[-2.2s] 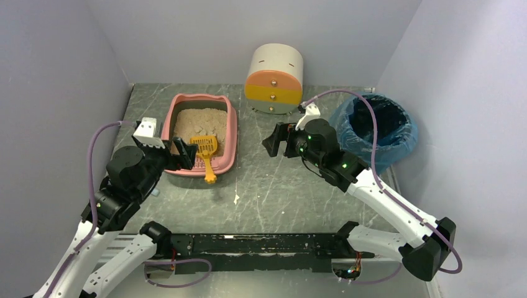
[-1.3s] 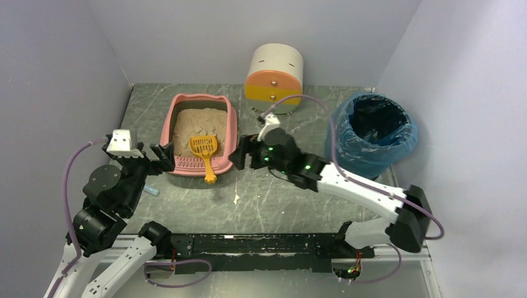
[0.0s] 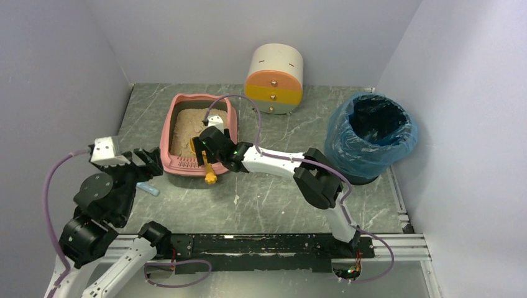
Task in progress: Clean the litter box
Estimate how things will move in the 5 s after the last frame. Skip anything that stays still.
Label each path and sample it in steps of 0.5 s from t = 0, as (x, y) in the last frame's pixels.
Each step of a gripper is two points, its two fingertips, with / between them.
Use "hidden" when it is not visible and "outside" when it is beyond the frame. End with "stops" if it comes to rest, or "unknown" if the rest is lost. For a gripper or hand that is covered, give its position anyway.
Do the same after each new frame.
pink litter box: (198, 135) (203, 137) (205, 139) (206, 140) (207, 140) (210, 143) stops
yellow slotted scoop: (205, 156) (210, 157) (216, 157) (219, 156) (220, 157) (226, 157) (227, 158) (228, 159) (229, 152) (228, 147) (229, 147)
beige litter clumps: hidden (203, 133) (205, 135) (206, 136) (206, 136) (208, 139) (209, 140) (210, 141) (210, 146) (210, 150) (210, 150)
robot's left gripper: (133, 150)/(159, 146) (165, 149)/(187, 145) (163, 141)/(182, 134) (170, 136)/(183, 131) (173, 136)/(178, 134) (176, 141)/(181, 140) (178, 147)/(189, 143) (183, 139)/(193, 137) (188, 135)/(196, 135) (178, 140)/(187, 135) (170, 142)/(180, 136)
robot's right gripper: (199, 156)/(219, 150) (208, 156)/(226, 150) (228, 157)/(243, 151) (228, 159)/(242, 151) (223, 159)/(235, 151) (233, 175)/(245, 166) (237, 175)/(248, 167) (241, 175)/(248, 170) (239, 162)/(247, 156) (239, 153)/(248, 147) (239, 156)/(247, 149)

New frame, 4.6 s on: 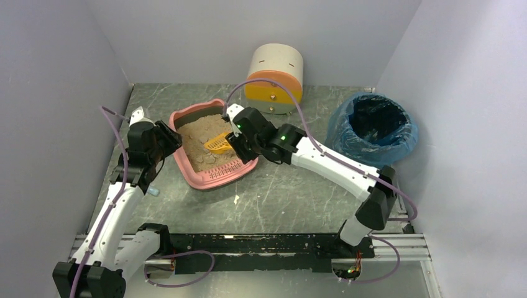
pink litter box: (212, 144) (213, 144) (214, 145) (217, 148) (222, 156) stops
yellow slotted scoop: (228, 147) (230, 147) (234, 151) (240, 154) (242, 155) (242, 162) (239, 167) stops
beige litter clumps: (210, 151) (209, 150) (210, 150) (214, 152) (219, 161) stops
robot's left gripper: (172, 141)/(181, 135) (170, 142)/(180, 136) (176, 142)/(182, 139) (179, 146)/(184, 144) (185, 155)/(191, 154) (172, 147)/(194, 142) (158, 145)/(183, 140) (151, 144)/(177, 139) (151, 145)/(177, 140) (152, 146)/(178, 141) (156, 147)/(181, 143)
robot's right gripper: (239, 154)/(247, 147) (240, 156)/(247, 149) (241, 154)/(249, 147) (251, 161)/(258, 154) (254, 163)/(262, 156) (248, 171)/(255, 162) (247, 171)/(253, 162) (240, 169)/(246, 161) (238, 164)/(245, 156) (242, 167)/(249, 159) (244, 172)/(251, 165)

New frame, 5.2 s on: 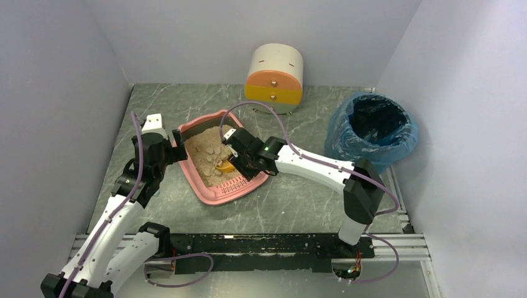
beige litter clumps: (217, 160) (218, 159) (218, 159) (219, 159) (221, 159) (221, 161) (221, 161) (221, 161) (221, 160) (223, 159) (227, 155)

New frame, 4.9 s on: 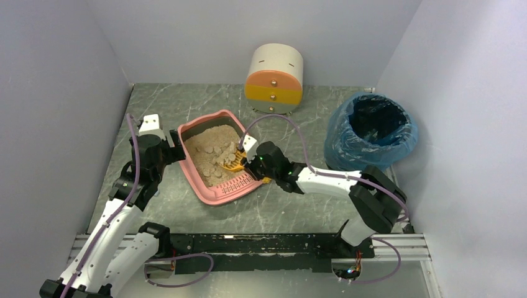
yellow slotted scoop: (242, 166) (241, 159) (239, 153) (235, 151) (231, 150) (233, 148) (232, 151) (232, 155) (228, 157) (233, 155) (236, 152)
beige litter clumps: (227, 156) (226, 147) (223, 140) (219, 138) (215, 139) (218, 138) (218, 140) (217, 146) (214, 147) (220, 144) (223, 142)
robot's right gripper: (245, 168)/(249, 164) (246, 164)/(249, 160) (244, 158)/(248, 154) (238, 159)/(242, 155) (236, 158)/(240, 154) (240, 154)/(243, 150) (240, 157)/(242, 152) (238, 164)/(241, 159) (233, 165)/(237, 162) (239, 162)/(243, 159) (243, 159)/(246, 154)

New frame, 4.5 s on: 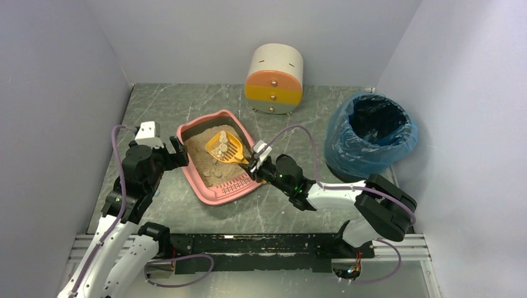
beige litter clumps: (221, 144) (224, 142) (227, 140) (229, 139) (228, 141) (225, 144) (219, 154) (224, 148) (226, 154) stops

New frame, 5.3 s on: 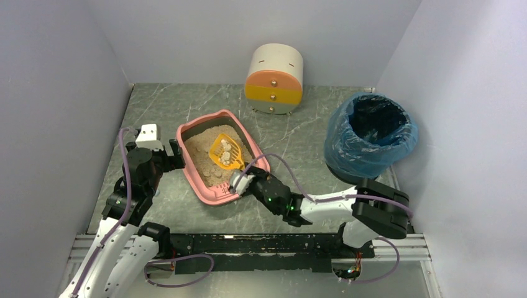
yellow slotted scoop: (235, 161) (234, 154) (235, 149) (239, 146) (245, 138) (255, 127) (271, 112) (302, 98) (327, 93) (347, 99) (355, 103)
beige litter clumps: (226, 152) (226, 146) (227, 142) (232, 138) (239, 129) (251, 116) (270, 101) (303, 87) hidden hidden hidden
robot's right gripper: (241, 167)/(243, 163) (240, 159)/(244, 155) (239, 156)/(243, 153) (240, 150)/(245, 147) (250, 142)/(255, 140) (258, 134)/(263, 132) (275, 117)/(281, 116) (304, 101)/(310, 101) (326, 97)/(332, 99) (347, 101)/(353, 104) (353, 108)/(357, 112)

